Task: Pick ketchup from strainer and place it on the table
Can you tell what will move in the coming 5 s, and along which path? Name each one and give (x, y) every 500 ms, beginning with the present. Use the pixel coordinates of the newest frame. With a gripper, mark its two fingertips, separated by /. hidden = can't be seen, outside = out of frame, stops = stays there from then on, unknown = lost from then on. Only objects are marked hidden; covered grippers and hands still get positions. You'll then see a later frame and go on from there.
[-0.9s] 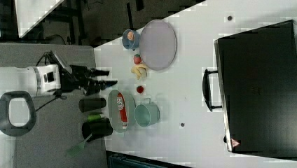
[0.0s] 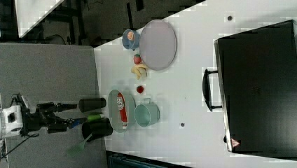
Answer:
red plush ketchup bottle: (122, 110) (122, 110) (122, 110) (122, 110) (122, 110) (122, 110) (121, 107) (114, 107) (105, 101) (96, 91) (131, 74)
black robot gripper: (77, 106)/(87, 120) (88, 109)/(95, 119) (98, 113)/(103, 117) (109, 116)/(112, 116) (118, 116)/(122, 116) (123, 115)/(127, 116) (123, 112)/(126, 113) (116, 112)/(119, 113) (107, 108)/(110, 108) (98, 98)/(101, 99) (130, 84)/(133, 85)

